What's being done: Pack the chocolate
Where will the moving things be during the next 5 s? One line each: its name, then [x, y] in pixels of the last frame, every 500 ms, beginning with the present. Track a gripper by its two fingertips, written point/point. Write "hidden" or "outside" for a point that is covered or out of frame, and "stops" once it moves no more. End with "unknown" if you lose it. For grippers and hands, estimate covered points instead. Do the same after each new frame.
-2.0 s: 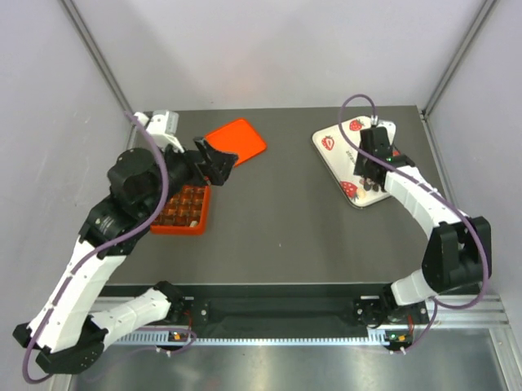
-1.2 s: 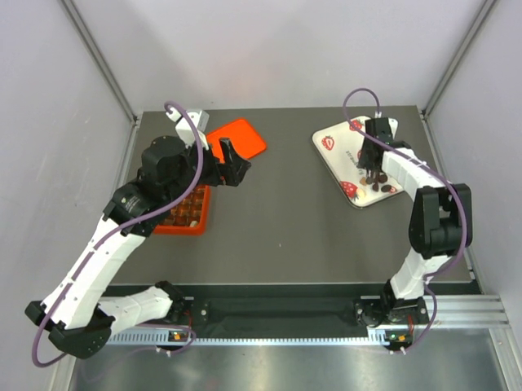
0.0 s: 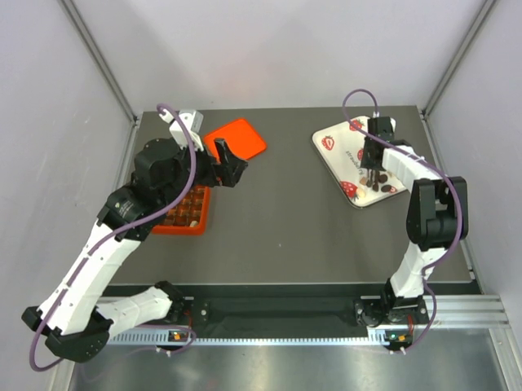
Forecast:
metal tongs: [373, 168] [336, 167] [285, 179] [237, 199] [189, 218] [183, 221] [206, 207] [248, 180] [324, 165] [374, 172] [381, 180]
caramel-brown chocolate: hidden [308, 142] [269, 155] [214, 178] [158, 200] [153, 206] [155, 208] [158, 210] stops
robot's left gripper: [216, 160]/[245, 163] [201, 144]/[232, 147] [188, 145]/[220, 147] [178, 144]/[209, 147] [177, 145]/[208, 147] [177, 145]/[207, 148] [177, 145]/[207, 148] [180, 146]/[210, 148] [188, 150]/[218, 152] [193, 150]/[222, 152] [197, 150]/[226, 152]
robot's right gripper: [368, 166]/[375, 167] [353, 168]/[360, 168] [267, 183]/[273, 181] [208, 212]/[214, 208] [188, 227]/[194, 222] [188, 231]/[194, 225] [188, 225]/[195, 219] [228, 196]/[235, 192] [326, 159]/[336, 159] [380, 172]/[391, 174] [378, 185]/[390, 188]

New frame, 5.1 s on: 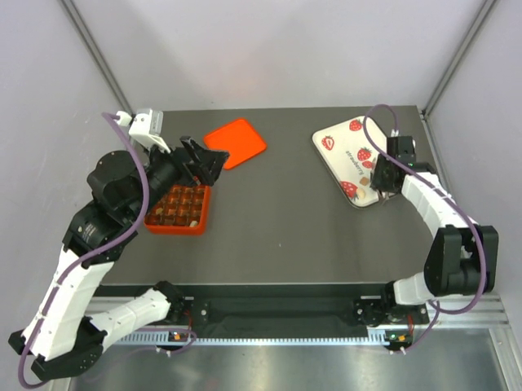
metal tongs: [380, 181] [378, 183] [363, 179] [331, 174] [240, 187] [194, 213] [194, 218] [196, 222] [227, 196] [321, 161] [369, 171]
white leaf-shaped chocolate: hidden hidden hidden [319, 148] [218, 163] [165, 194] [167, 202] [171, 210] stops
robot's left gripper: [197, 150]/[226, 152] [197, 150]/[226, 152] [197, 150]/[226, 152] [197, 150]/[226, 152] [188, 146]/[215, 148] [180, 146]/[208, 149] [181, 148]/[208, 151] [181, 149]/[209, 151] [182, 148]/[210, 151] [190, 151]/[218, 153] [199, 153]/[227, 154]
robot's right gripper: [376, 186]/[388, 189] [373, 187]/[384, 189] [372, 184]/[380, 186] [329, 176]/[336, 176] [236, 192]/[243, 189] [196, 216]/[203, 211] [198, 230]/[204, 225] [199, 228]/[206, 221] [218, 209]/[227, 202] [326, 164]/[336, 163] [381, 181]/[391, 183]

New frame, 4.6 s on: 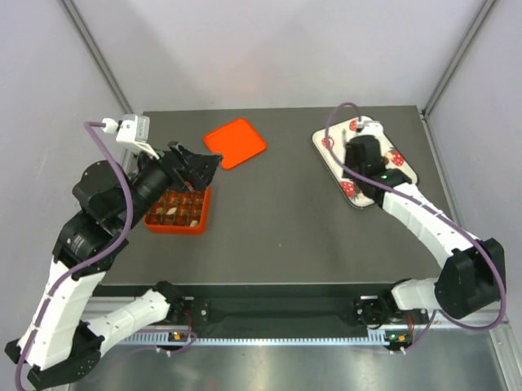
metal tongs: [349, 162] [377, 175] [381, 179] [381, 180] [381, 174] [376, 169] [338, 171] [257, 187] [208, 208] [205, 219] [216, 206]
round brown chocolate: [384, 160] hidden hidden hidden hidden hidden [329, 150] [235, 164] [178, 186] [177, 200] [175, 201]
robot's left gripper: [193, 153]/[221, 154] [200, 153]/[229, 154] [201, 153]/[230, 154] [201, 153]/[230, 154] [201, 153]/[230, 154] [201, 153]/[230, 154] [201, 149]/[230, 151] [191, 140]/[220, 142] [180, 140]/[209, 143] stops
robot's right gripper: [350, 166]/[361, 167] [381, 184]/[391, 187] [376, 183]/[386, 186] [376, 183]/[384, 185] [376, 179]/[384, 181] [375, 177]/[382, 179] [345, 172]/[352, 172] [252, 192]/[258, 190] [206, 220]/[211, 216] [207, 223]/[213, 219] [212, 218]/[219, 212]

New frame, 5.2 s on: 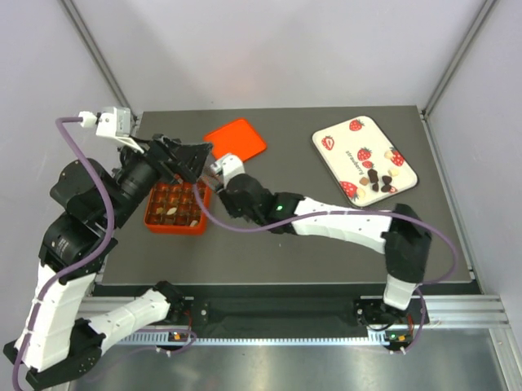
metal tongs: [226, 194] [344, 160] [385, 169] [391, 177] [394, 178] [398, 178] [400, 184] [395, 180] [372, 170] [375, 170] [383, 176]
robot's left gripper: [182, 140]/[211, 142] [192, 147]/[222, 148] [198, 149]/[228, 151] [200, 151]/[229, 153] [204, 150]/[233, 152] [204, 151]/[233, 152] [205, 151]/[234, 153] [206, 151]/[235, 152] [205, 146]/[234, 148] stops
robot's right gripper: [225, 199]/[233, 194] [346, 161]/[356, 162] [383, 175]/[392, 178] [386, 185]/[396, 188] [391, 184]/[401, 187] [401, 184]/[411, 188] [396, 190]/[406, 194] [394, 189]/[401, 191] [360, 173]/[366, 174] [382, 176]/[392, 179] [380, 181]/[391, 184]

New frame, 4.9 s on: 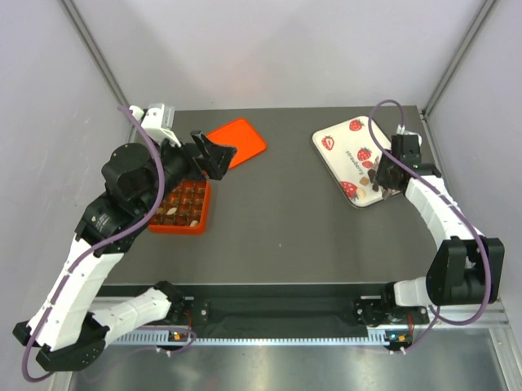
metal tongs: [383, 175] [382, 180] [377, 179] [343, 171] [247, 200] [224, 219] [223, 218] [290, 185] [359, 177] [373, 192] [375, 197]
white oval chocolate: hidden hidden hidden [335, 150] [224, 179] [199, 200] [197, 210] stops
robot's left gripper: [205, 146]/[234, 148] [205, 146]/[234, 148] [204, 146]/[233, 148] [202, 142]/[232, 144] [200, 142]/[230, 144] [195, 142]/[225, 144] [194, 142]/[224, 144] [194, 143]/[224, 144] [194, 143]/[224, 145] [196, 144]/[225, 146] [198, 147]/[227, 148]
robot's right gripper: [380, 181]/[391, 184] [379, 185]/[389, 188] [379, 186]/[386, 188] [345, 166]/[352, 167] [246, 206]/[252, 204] [223, 227]/[228, 223] [222, 223]/[230, 217] [264, 189]/[273, 185] [362, 185]/[373, 186] [369, 198]/[380, 200] [372, 202]/[383, 203]

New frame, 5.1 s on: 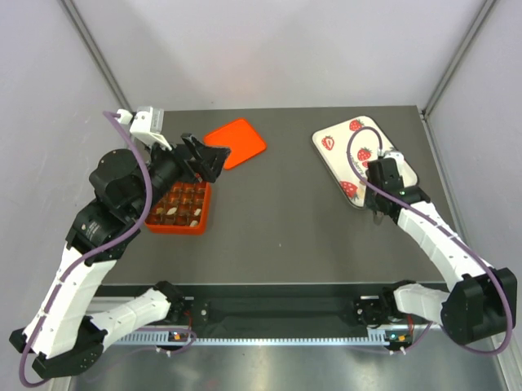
metal tongs: [375, 198] [378, 198] [378, 198] [378, 202] [378, 205] [377, 201] [361, 185] [271, 182] [218, 203] [227, 196] [247, 181]
dark oval chocolate: hidden hidden hidden hidden hidden hidden [354, 160] [254, 156] [194, 179] [188, 186] [188, 189]
robot's left gripper: [198, 147]/[227, 148] [199, 147]/[228, 149] [199, 147]/[228, 149] [200, 147]/[229, 149] [202, 148]/[230, 150] [202, 148]/[231, 151] [207, 147]/[236, 149] [195, 128]/[224, 131] [185, 128]/[214, 131] stops
robot's right gripper: [373, 201]/[384, 203] [377, 202]/[388, 203] [379, 203]/[390, 204] [378, 206]/[389, 208] [379, 209]/[387, 210] [377, 204]/[385, 205] [361, 191]/[368, 191] [271, 182]/[278, 181] [215, 210]/[221, 207] [219, 213]/[226, 210] [221, 207]/[230, 202]

